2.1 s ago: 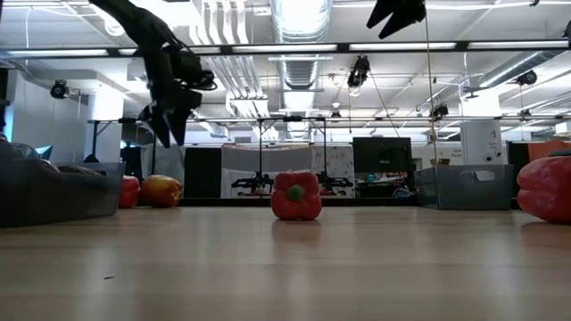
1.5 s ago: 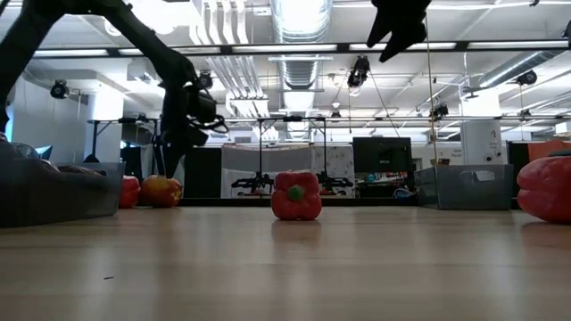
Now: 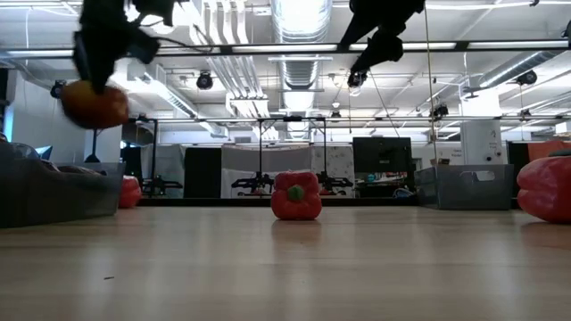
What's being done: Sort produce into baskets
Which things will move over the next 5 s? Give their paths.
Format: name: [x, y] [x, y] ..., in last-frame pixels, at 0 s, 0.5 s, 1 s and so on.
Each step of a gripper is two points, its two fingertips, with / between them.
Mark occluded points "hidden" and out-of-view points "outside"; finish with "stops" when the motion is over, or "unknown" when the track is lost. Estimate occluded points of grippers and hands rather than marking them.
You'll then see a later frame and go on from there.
red-yellow mango: [95, 105] [71, 120] [47, 134] [32, 143] stops
red bell pepper: [296, 196] [296, 196] [296, 196] [296, 196] [296, 196] [296, 196] [295, 194] [373, 138] [420, 103] hidden hidden
robot's left gripper: [92, 104]/[97, 95] [35, 131]/[45, 126] [89, 88]/[98, 66] [131, 30]/outside [145, 35]/outside [145, 47]/[131, 1] [145, 44]/outside [144, 47]/outside [145, 50]/[137, 4] [151, 66]/[153, 26] [159, 73]/[168, 40]
robot's right gripper: [341, 48]/[351, 70] [347, 34]/[349, 62] [336, 51]/[356, 88] [295, 120]/[339, 138] [277, 150]/[322, 163] [274, 199]/[327, 209] [273, 201]/[309, 209] [324, 119]/[353, 125] [432, 137]/[453, 128] [428, 175]/[456, 168] [427, 140]/[461, 137]

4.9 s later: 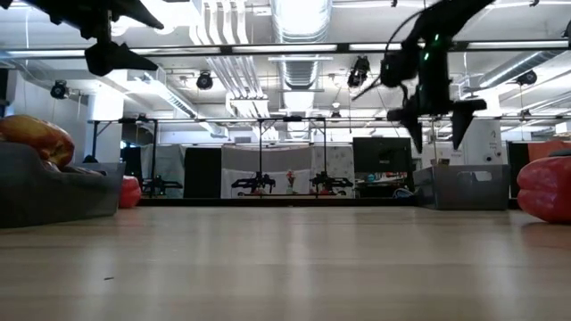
red bell pepper: [550, 189] [550, 189] [550, 189] [545, 190] [494, 173] [437, 130] [449, 143] [455, 157] [466, 166] [475, 176] [475, 177]
robot's left gripper: [158, 68]/[164, 32] [175, 36]/outside [153, 51]/[128, 3] [152, 55]/[133, 5] [160, 37]/outside [167, 35]/outside [152, 15]/outside [148, 12]/outside [148, 5]/outside [150, 3]/outside outside
robot's right gripper: [422, 153]/[454, 149] [465, 107]/[514, 108] [527, 141]/outside [523, 188]/outside [472, 210]/[523, 206] [398, 146]/[428, 146] [438, 161]/[464, 155] [440, 173]/[466, 166] [453, 181]/[477, 166] [448, 169]/[476, 153] [402, 125]/[430, 120]

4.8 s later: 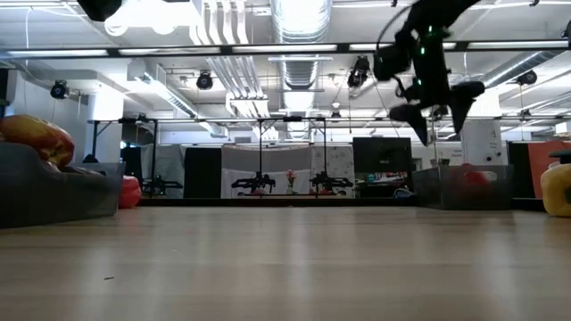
red bell pepper: hidden hidden hidden hidden hidden hidden [444, 139] [447, 151] [450, 168] stops
robot's left gripper: outside outside outside [168, 25]/outside [184, 72]/[193, 29] [176, 48]/[183, 6] [175, 43]/[181, 5] [184, 51]/[190, 14] [160, 85]/[181, 73] [125, 139]/[155, 142] [123, 160]/[156, 168]
robot's right gripper: [428, 145]/[456, 134] [439, 90]/[471, 92] outside outside outside outside [438, 135]/[439, 126] [435, 164]/[453, 156] [423, 122]/[445, 122] [392, 42]/[414, 65] [387, 38]/[410, 64]

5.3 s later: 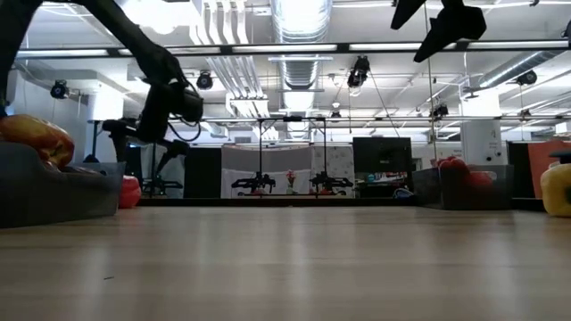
red bell pepper: [124, 192] [126, 191] [143, 183] [216, 160] [270, 173] [325, 187] [328, 191] [324, 192] [317, 191] [307, 190] [300, 192]
robot's left gripper: [121, 166]/[154, 175] [109, 182]/[140, 197] [120, 184]/[148, 194] [222, 150]/[245, 144] [311, 174]/[336, 160] [319, 181]/[347, 161] [281, 116]/[300, 93] [227, 119]/[239, 91] [206, 153]/[217, 119] [191, 168]/[202, 128] [208, 144]/[222, 110]
robot's right gripper: [391, 27]/[412, 57] [416, 8]/[425, 47] [381, 9]/[396, 33] [414, 30]/[425, 53] [491, 14]/[497, 54] [445, 44]/[471, 74] [352, 114]/[395, 132] [325, 151]/[358, 169] [313, 169]/[335, 184] [299, 188]/[326, 199] [305, 154]/[337, 164]

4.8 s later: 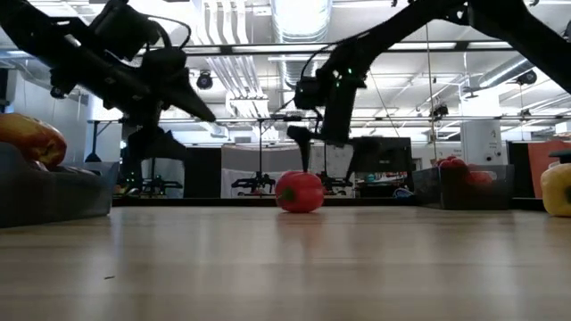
red bell pepper: [300, 192] [300, 192] [301, 190] [324, 170] [408, 129] [443, 154] [445, 155] [442, 160] [438, 165] stops
robot's left gripper: [199, 158]/[213, 121] [213, 131]/[228, 100] [211, 132]/[227, 103] [202, 134]/[218, 106] [204, 133]/[221, 108] [223, 100]/[240, 75] [234, 72]/[247, 46] [240, 71]/[243, 41] [244, 73]/[238, 39] [243, 75]/[238, 34] [211, 72]/[202, 32]
robot's right gripper: [308, 176]/[344, 184] [288, 147]/[327, 156] [287, 193]/[327, 197] [299, 177]/[330, 180] [407, 141]/[429, 132] [434, 173]/[460, 160] [439, 159]/[466, 146] [427, 127]/[460, 123] [508, 137]/[531, 133] outside outside

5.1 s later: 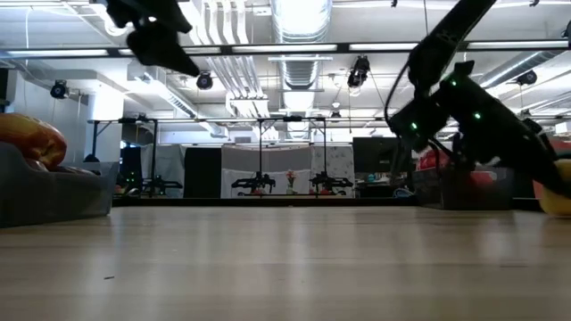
yellow bell pepper: [559, 187] [348, 149] [212, 114] [206, 115] [218, 131] [238, 163] [233, 157] [207, 139] [164, 157] hidden hidden
robot's left gripper: [200, 72]/[191, 33] [142, 95]/[116, 51] [153, 105]/[120, 66] [177, 91]/[167, 64] [167, 120]/[149, 102] [195, 138]/[187, 122] [245, 132]/[234, 136] [237, 134]/[228, 137] [181, 160]/[169, 156] [28, 39]/outside outside
robot's right gripper: [569, 187]/outside [336, 126]/[360, 153] [220, 78]/[234, 126] [213, 78]/[230, 128] [223, 89]/[241, 142] [239, 121]/[262, 171] [233, 111]/[255, 163] [216, 81]/[238, 141] [291, 129]/[323, 171] [366, 83]/[364, 126] [459, 34]/[415, 101]

